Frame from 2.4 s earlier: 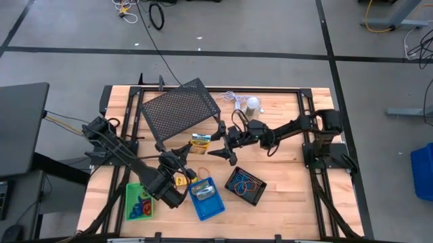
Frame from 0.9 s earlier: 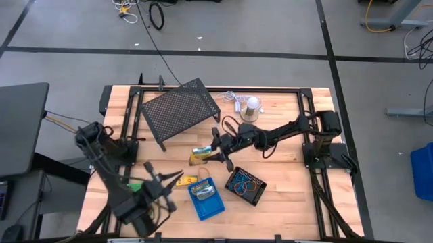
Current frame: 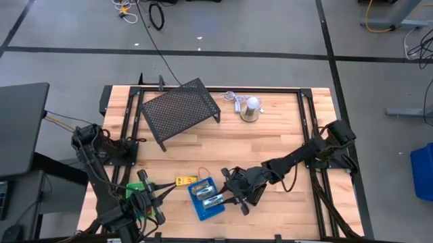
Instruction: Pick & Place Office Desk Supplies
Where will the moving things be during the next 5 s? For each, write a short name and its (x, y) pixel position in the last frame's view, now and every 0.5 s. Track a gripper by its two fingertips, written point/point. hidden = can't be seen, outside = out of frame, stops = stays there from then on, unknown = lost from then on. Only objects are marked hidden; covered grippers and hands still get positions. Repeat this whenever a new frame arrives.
robot's right gripper: (216, 204)/(213, 199) (213, 207)/(211, 202) (211, 205)/(209, 201) (212, 209)/(207, 195) (209, 205)/(206, 192) (212, 205)/(210, 192) (216, 207)/(215, 193) (216, 217)/(216, 217) (212, 212)/(212, 212) (212, 207)/(212, 207) (212, 205)/(212, 205)

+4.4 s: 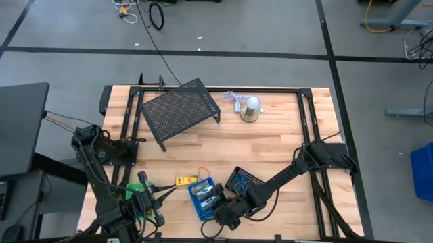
robot's left gripper: (175, 185)/(176, 187) (175, 185)/(176, 187) (175, 185)/(176, 187) (176, 184)/(177, 187) (182, 186)/(184, 193) (181, 178)/(183, 189) (181, 176)/(182, 186) (184, 175)/(184, 185) (179, 179)/(180, 182) (175, 179)/(176, 182) (179, 173)/(181, 176)
robot's right gripper: (212, 208)/(212, 208) (212, 205)/(212, 205) (210, 204)/(210, 204) (211, 210)/(211, 210) (213, 224)/(208, 213) (223, 223)/(217, 207) (246, 204)/(240, 188) (248, 204)/(241, 189) (247, 204)/(241, 189) (245, 202)/(239, 186) (241, 187)/(236, 171)

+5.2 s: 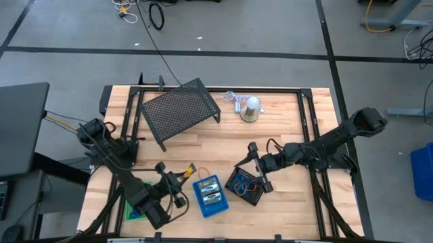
narrow yellow package: (189, 171) (204, 159) (213, 152) (219, 148) (226, 146) (227, 147) (227, 151) (226, 156) (225, 164) (223, 179) (222, 195)
robot's left gripper: (187, 172)/(189, 175) (202, 160)/(204, 163) (212, 153)/(214, 156) (218, 148)/(220, 151) (223, 148)/(225, 151) (224, 150)/(225, 151) (223, 153)/(224, 154) (221, 165)/(222, 168) (217, 166)/(217, 166) (199, 170)/(199, 170) (191, 170)/(191, 170)
robot's right gripper: (240, 183)/(235, 167) (222, 171)/(219, 157) (220, 162)/(217, 149) (219, 159)/(217, 145) (217, 153)/(217, 145) (217, 151)/(217, 149) (218, 153)/(217, 151) (219, 163)/(219, 161) (219, 163)/(219, 161) (225, 182)/(225, 180) (218, 212)/(217, 211)

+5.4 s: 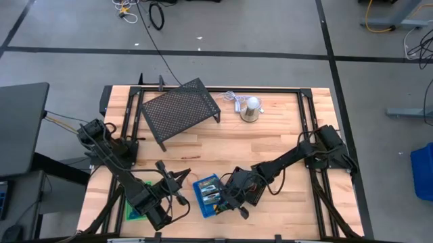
robot's left gripper: (191, 169)/(191, 169) (190, 169)/(191, 169) (190, 169)/(190, 169) (189, 171)/(189, 171) (190, 172)/(190, 172) (189, 172)/(189, 172) (189, 168)/(189, 168) (184, 170)/(184, 170) (187, 167)/(187, 167) (193, 171)/(193, 171) (200, 181)/(200, 181)
robot's right gripper: (216, 215)/(215, 214) (214, 211)/(213, 210) (216, 213)/(210, 204) (215, 213)/(210, 204) (217, 194)/(217, 193) (221, 166)/(221, 166) (219, 160)/(218, 156) (214, 152)/(214, 152) (223, 160)/(223, 160) (235, 168)/(235, 168) (237, 168)/(237, 168)

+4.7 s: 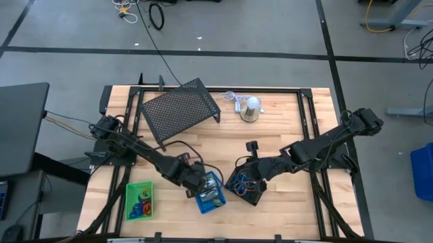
silver and yellow battery pack: (209, 194) (214, 199) (219, 204) stops
silver and yellow battery pack: (207, 184) (211, 189) (214, 194) stops
narrow yellow package: (216, 201) (219, 208) (222, 215) stops
blue plastic tray: (208, 192) (213, 197) (217, 203) stops
robot's left gripper: (196, 175)/(196, 175) (204, 186)/(204, 186) (209, 173)/(209, 173) (192, 194)/(192, 194) (168, 195)/(168, 196) (176, 179)/(176, 180) (178, 176)/(179, 176) stops
robot's right gripper: (237, 168)/(237, 168) (237, 168)/(237, 168) (236, 170)/(236, 170) (214, 168)/(214, 167) (226, 167)/(221, 156) (222, 166)/(217, 157) (243, 177)/(237, 168) (259, 196)/(252, 186) (263, 195)/(256, 187) (264, 190)/(258, 181) (268, 199)/(262, 189)

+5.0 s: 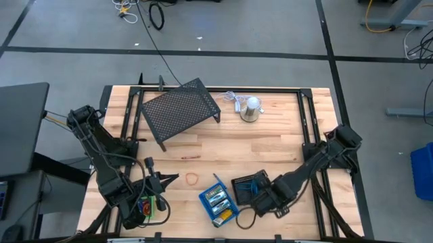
black mesh basket with rubber bands: (250, 189) (250, 189) (250, 188) (247, 179) (245, 169) (221, 162) (206, 140) (201, 122) (193, 112) (190, 107) (191, 106)
robot's left gripper: (179, 175)/(179, 175) (179, 175)/(179, 175) (179, 176)/(179, 176) (179, 176)/(179, 176) (179, 176)/(179, 176) (177, 179)/(177, 179) (179, 188)/(179, 188) stops
robot's right gripper: (268, 199)/(262, 189) (262, 204)/(258, 193) (258, 203)/(255, 193) (251, 187)/(251, 186) (251, 177)/(251, 177) (231, 169)/(231, 169) (212, 151)/(212, 150) (213, 129)/(213, 129) (204, 118)/(204, 117) (201, 111)/(201, 111) (203, 112)/(203, 112)

